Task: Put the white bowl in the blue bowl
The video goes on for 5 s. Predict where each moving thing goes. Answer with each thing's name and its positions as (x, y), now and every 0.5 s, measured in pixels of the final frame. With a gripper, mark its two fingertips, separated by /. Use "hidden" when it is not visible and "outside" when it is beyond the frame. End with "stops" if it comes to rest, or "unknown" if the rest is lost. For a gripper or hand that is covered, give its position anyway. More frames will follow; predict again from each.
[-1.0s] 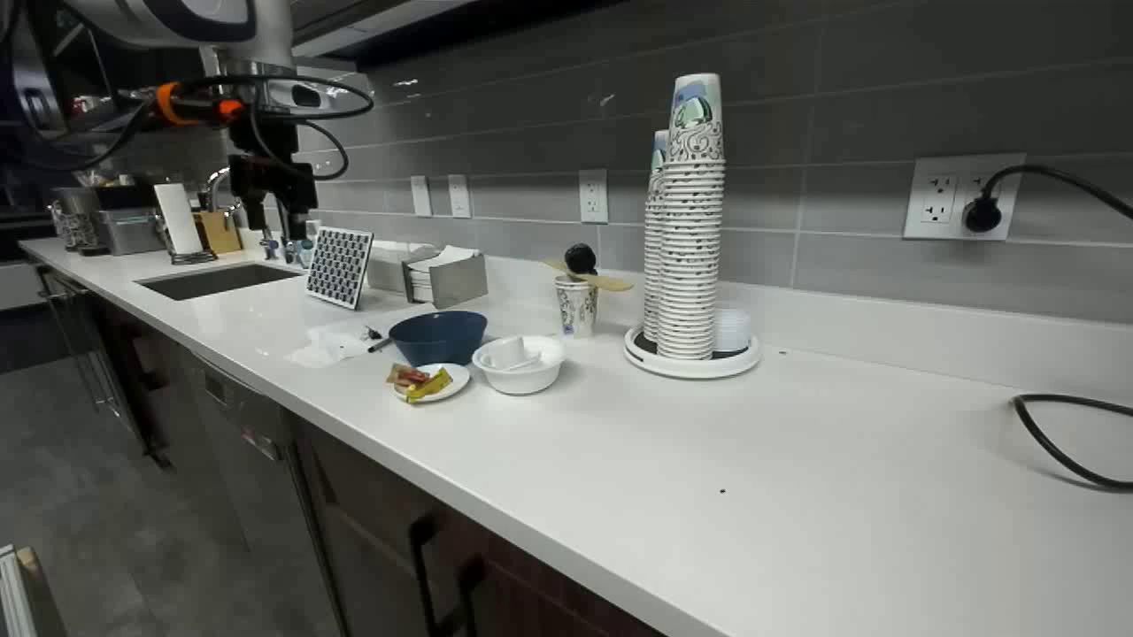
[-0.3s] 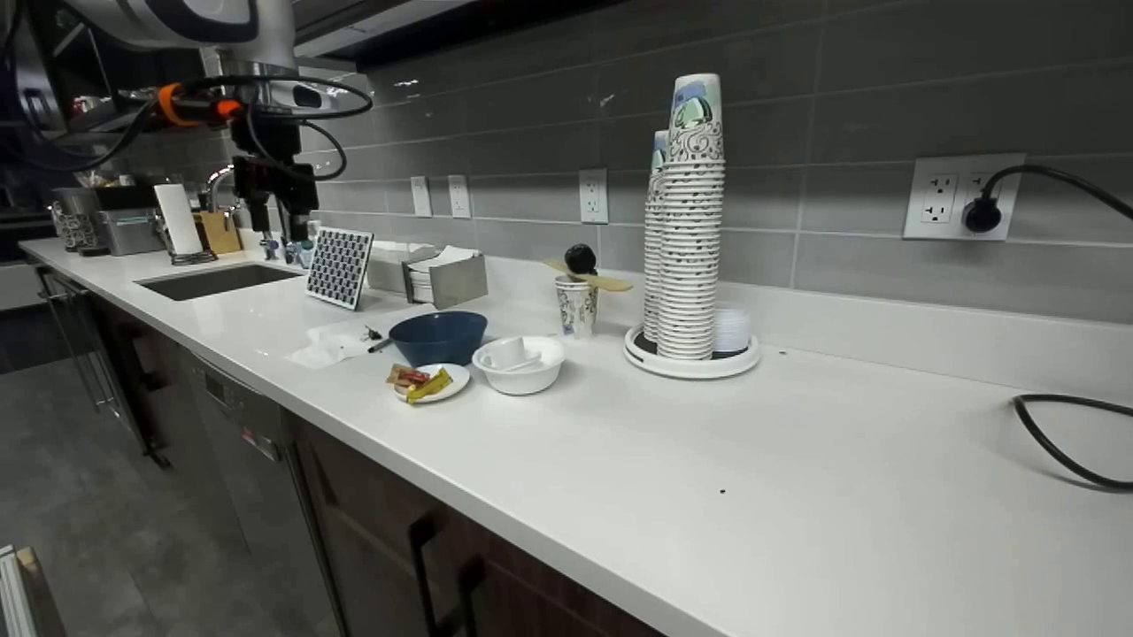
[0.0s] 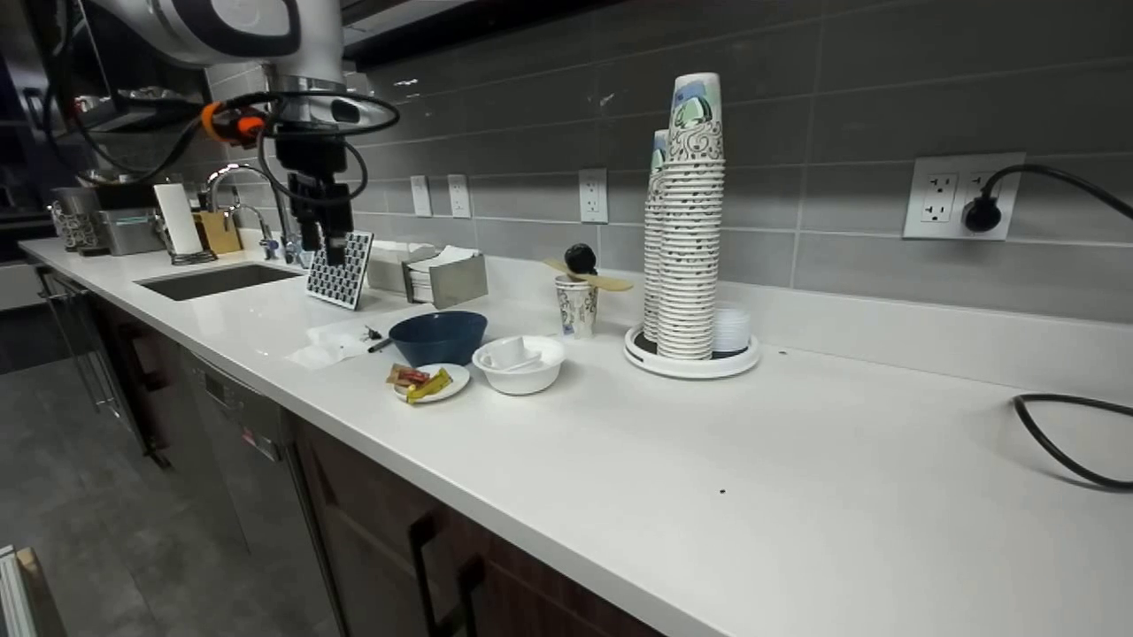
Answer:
white bowl: (519, 364) (519, 364) (519, 364) (519, 364) (519, 364) (533, 363) (521, 341) (496, 309) (471, 276) (434, 283) (435, 319)
gripper: (338, 264)/(315, 252) (387, 335)/(383, 313) (406, 358)/(412, 329) (479, 380)/(491, 345) (509, 394)/(518, 374) (528, 380)/(529, 378) (536, 374)/(537, 372) (533, 327)/(533, 324) (482, 288)/(482, 286) (439, 298)/(437, 296) (440, 331)/(439, 329)

